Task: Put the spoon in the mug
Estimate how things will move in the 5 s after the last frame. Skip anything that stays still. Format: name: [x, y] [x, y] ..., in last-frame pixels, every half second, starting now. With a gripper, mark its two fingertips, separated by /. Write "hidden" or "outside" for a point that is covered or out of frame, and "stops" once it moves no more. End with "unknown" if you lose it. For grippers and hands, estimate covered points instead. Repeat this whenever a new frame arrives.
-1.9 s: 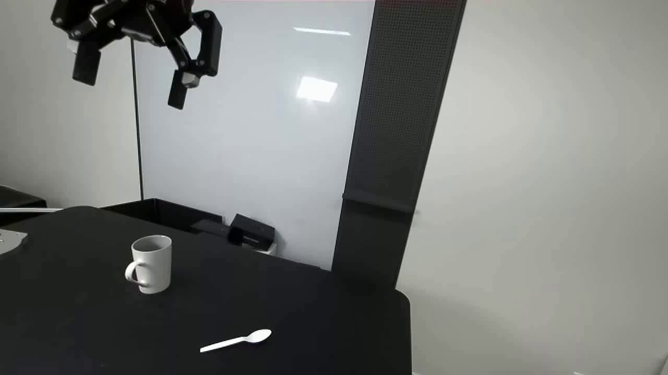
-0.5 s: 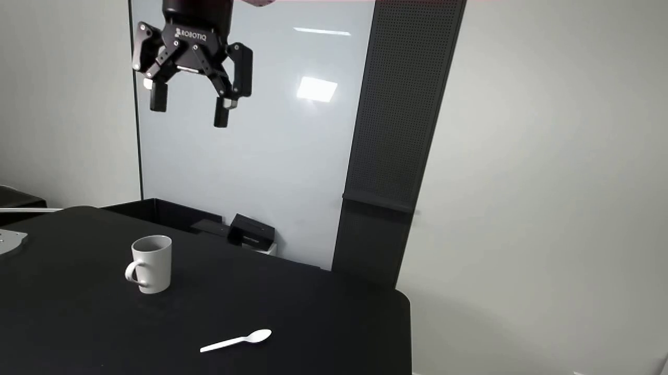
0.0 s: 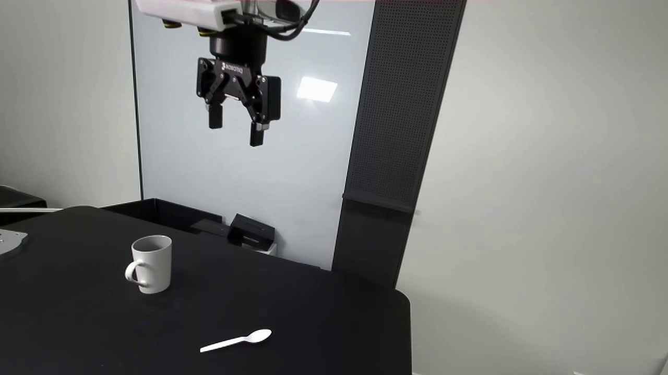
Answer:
gripper: [257, 145]/[220, 129] [289, 168]/[263, 157] [258, 196]/[243, 187] [231, 219]/[222, 203] [230, 230]/[221, 212] [230, 230]/[222, 211] [234, 235]/[225, 217] [242, 254]/[235, 232] [238, 280]/[233, 256] [225, 299]/[220, 273] [224, 317]/[221, 289]

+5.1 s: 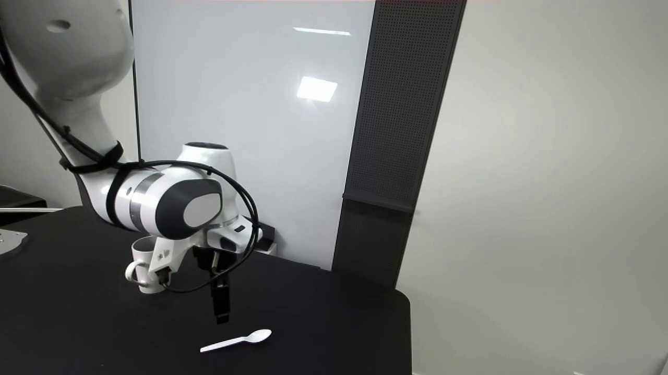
white plastic spoon: [238, 340] [238, 340] [238, 340] [238, 340] [238, 340] [238, 340] [240, 339] [246, 331] [247, 305] [232, 268] [210, 238]
gripper: [224, 320]/[221, 292] [225, 324]/[223, 295] [223, 330]/[221, 301] [217, 348]/[220, 317] [211, 358]/[216, 326] [216, 352]/[218, 332] [222, 344]/[223, 339] [227, 337]/[229, 333] [231, 306]/[233, 302] [216, 264]/[220, 261] [197, 226]/[201, 224]

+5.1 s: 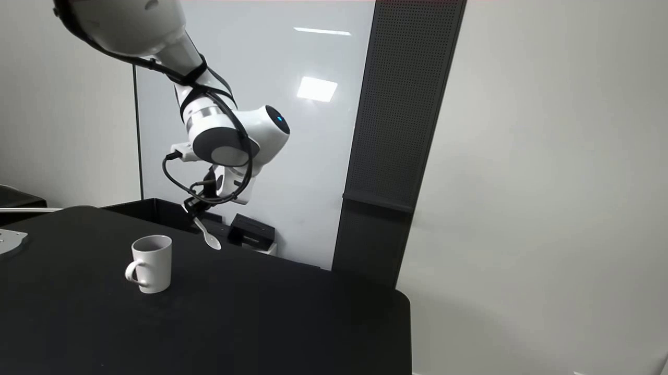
white plastic spoon: [205, 230] [182, 215] [160, 208] [147, 205] [141, 203] stops
gripper: [191, 219]/[195, 217] [171, 203]/[175, 201] [149, 197]/[154, 195] [137, 194]/[142, 192] [132, 191]/[137, 190] stops

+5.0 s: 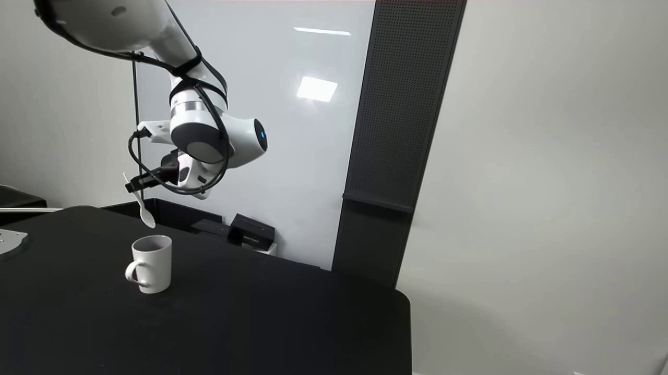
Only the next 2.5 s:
white plastic spoon: [140, 202] [141, 207] [143, 211] [140, 218] [138, 226] [147, 252]
gripper: [130, 191]/[135, 189] [131, 195]/[136, 194] [133, 200]/[138, 199] [130, 207]/[135, 205] [129, 216]/[134, 214] [125, 222]/[134, 218]

